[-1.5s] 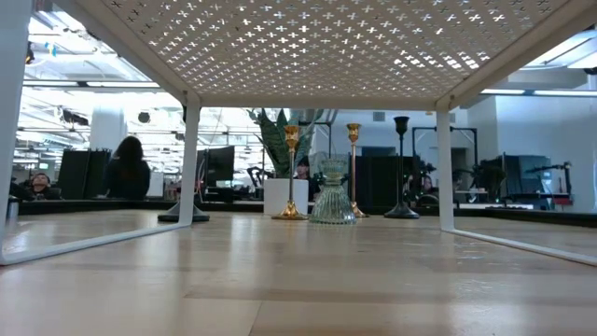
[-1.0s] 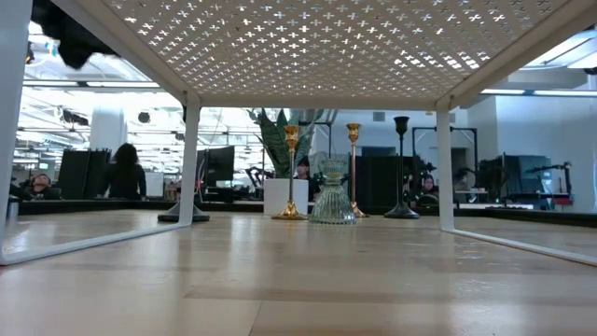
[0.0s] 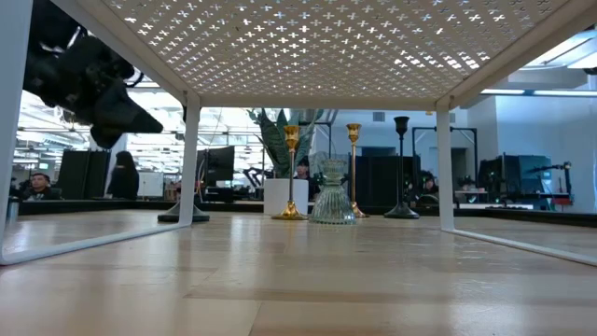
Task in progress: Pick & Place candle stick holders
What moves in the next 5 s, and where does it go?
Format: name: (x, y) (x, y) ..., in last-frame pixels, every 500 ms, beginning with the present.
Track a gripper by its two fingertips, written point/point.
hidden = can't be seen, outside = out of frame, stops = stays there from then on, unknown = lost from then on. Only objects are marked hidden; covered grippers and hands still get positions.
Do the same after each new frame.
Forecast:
black candlestick holder: (186, 169) (186, 169) (186, 169) (186, 169) (186, 169) (186, 169) (185, 166) (187, 140) (191, 82) (237, 24) (274, 13)
left gripper: (106, 148)/(162, 129) (132, 162)/(170, 144) (158, 176)/(178, 159) (179, 188)/(186, 173) (184, 193)/(195, 181) (187, 197)/(196, 189) (186, 196)/(194, 191) (187, 168)/(195, 164) (191, 105)/(199, 102) (235, 9)/(243, 7) outside

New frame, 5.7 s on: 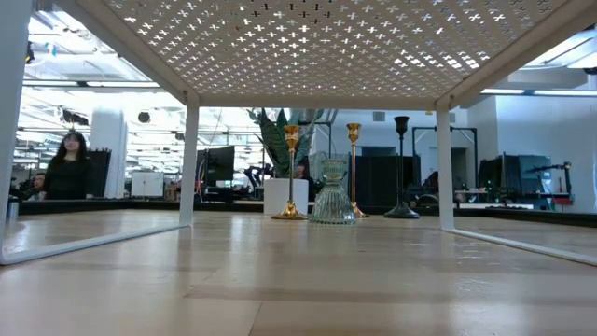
black candlestick holder: (300, 8) (312, 8) (321, 8) (323, 7) hidden hidden hidden hidden hidden hidden hidden

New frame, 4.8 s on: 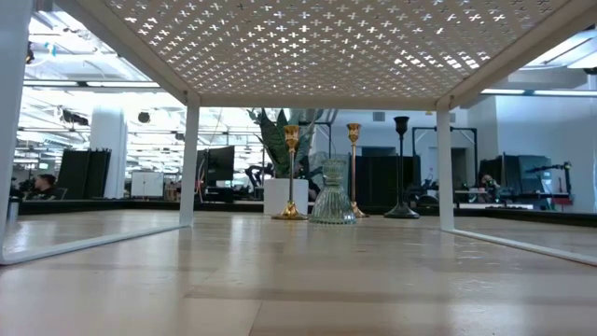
black candlestick holder: hidden hidden (326, 5) (330, 14) (341, 18) (347, 19) (353, 20) stops

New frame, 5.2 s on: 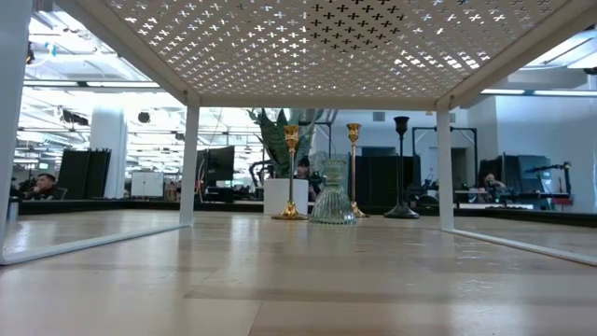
black candlestick holder: (401, 168) (401, 168) (401, 168) (401, 168) (401, 168) (401, 168) (401, 168) (403, 166) (412, 142) (415, 81) (401, 45)
right gripper: outside outside outside (394, 91)/(420, 95) (398, 137)/(406, 144) (406, 147)/(412, 153) (394, 151)/(403, 156) (387, 150)/(397, 154) (397, 121)/(404, 125) (402, 54)/(410, 57) (390, 19)/(397, 21)

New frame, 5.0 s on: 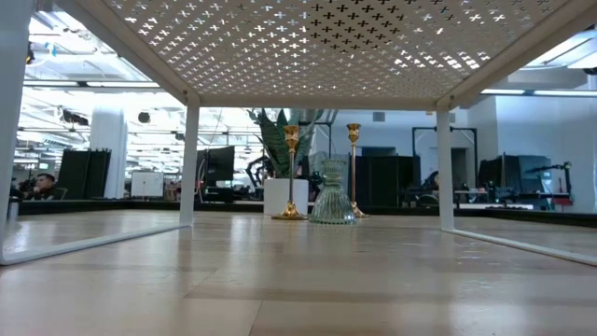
black candlestick holder: (401, 45) (387, 35) (371, 28) (354, 29) (344, 31) (341, 36) (341, 43) (343, 49) (344, 53) (347, 57) (349, 58)

